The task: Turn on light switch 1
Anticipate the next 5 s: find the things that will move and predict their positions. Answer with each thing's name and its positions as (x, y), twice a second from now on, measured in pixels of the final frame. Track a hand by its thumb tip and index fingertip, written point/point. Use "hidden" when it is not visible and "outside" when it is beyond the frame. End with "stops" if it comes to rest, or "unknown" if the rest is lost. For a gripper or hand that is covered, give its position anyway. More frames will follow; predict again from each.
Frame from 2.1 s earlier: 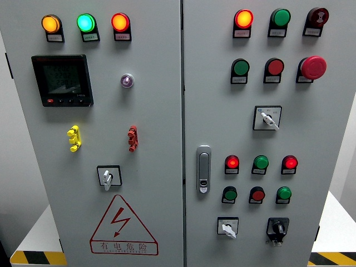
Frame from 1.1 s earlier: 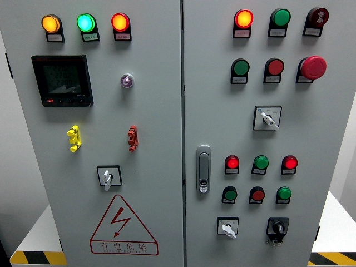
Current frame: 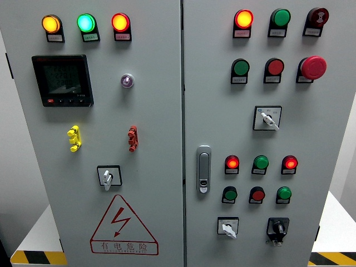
left robot hand: outside outside outside outside outside (105, 252)/(110, 247) (107, 214)/(109, 213) (104, 198)/(103, 199) (102, 186)/(98, 186) (106, 182)/(100, 186) (106, 181)/(101, 184)

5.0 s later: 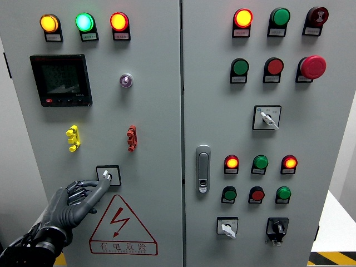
left robot hand: (106, 181)/(101, 184) (107, 181)/(101, 184) (109, 180)/(102, 184) (112, 180)/(103, 184) (111, 179)/(103, 185) (111, 177)/(103, 184) stops

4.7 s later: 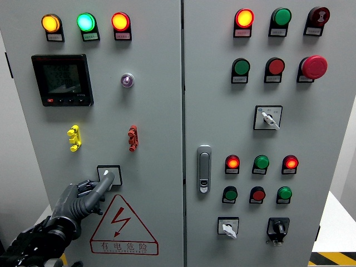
left robot hand: (111, 175)/(105, 184) (111, 174)/(105, 184) (110, 174)/(105, 184) (107, 174)/(105, 185) (107, 173)/(106, 185) (113, 173)/(104, 184) (114, 179)/(103, 188) (115, 184)/(105, 192) (110, 196)/(107, 203) (109, 238)/(109, 239) outside

